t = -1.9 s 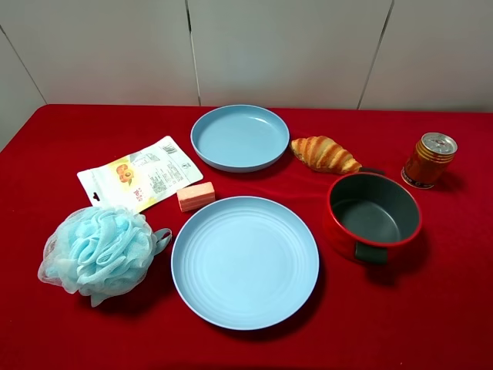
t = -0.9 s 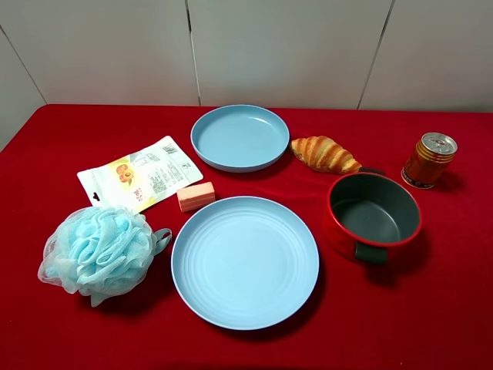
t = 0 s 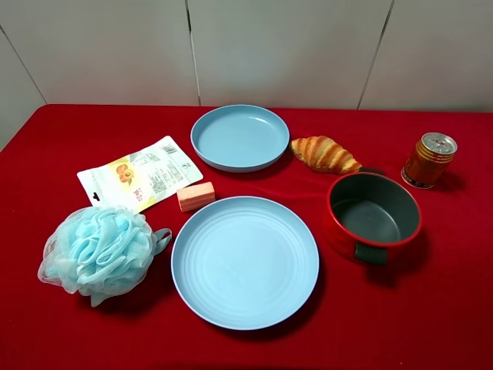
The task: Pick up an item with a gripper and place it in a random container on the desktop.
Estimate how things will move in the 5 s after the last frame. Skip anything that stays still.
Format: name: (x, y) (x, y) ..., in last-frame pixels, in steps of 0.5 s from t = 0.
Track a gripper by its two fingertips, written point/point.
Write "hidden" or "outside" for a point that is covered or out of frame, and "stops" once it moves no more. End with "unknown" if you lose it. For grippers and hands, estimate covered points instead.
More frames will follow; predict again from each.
black robot gripper: outside outside (473, 80)/(491, 87) (445, 105)/(491, 110) (432, 106)/(491, 110) (419, 125)/(480, 130) (412, 141)/(470, 145) (404, 156)/(459, 160) (403, 165)/(450, 169) (404, 171)/(442, 175) (404, 171)/(442, 175)

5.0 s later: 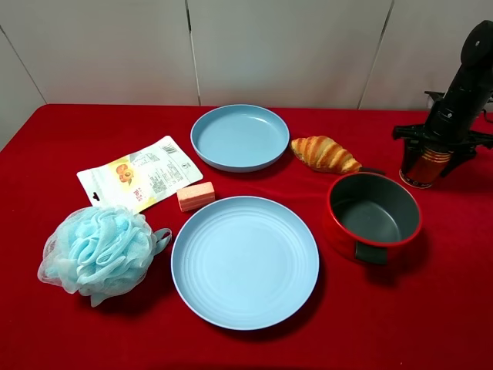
gold drink can: (428, 160) (428, 160) (434, 153) (450, 131) (447, 112) (441, 93) (434, 75) (403, 83) (415, 122) (420, 159) (408, 177)
black robot gripper: (404, 171)/(442, 175) (404, 171)/(443, 175) (409, 164)/(449, 168) (422, 142)/(466, 148) (417, 124)/(463, 130) (407, 107)/(454, 113) (398, 89)/(446, 96) (371, 99)/(419, 102) (383, 137)/(432, 139) (389, 175)/(439, 175) (379, 191)/(426, 191)

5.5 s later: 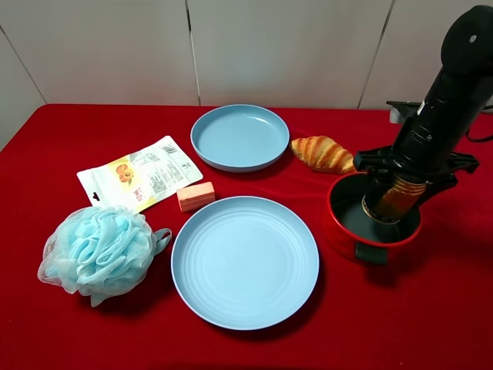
gold drink can: (396, 193) (391, 198) (381, 207) stops
black robot gripper: (369, 207)/(413, 207) (365, 210)/(409, 210) (355, 208)/(412, 207) (358, 203)/(418, 203) (361, 198)/(424, 200) (389, 182)/(446, 186) (417, 166)/(469, 172) (444, 149)/(491, 158) (468, 170)/(491, 181) outside outside

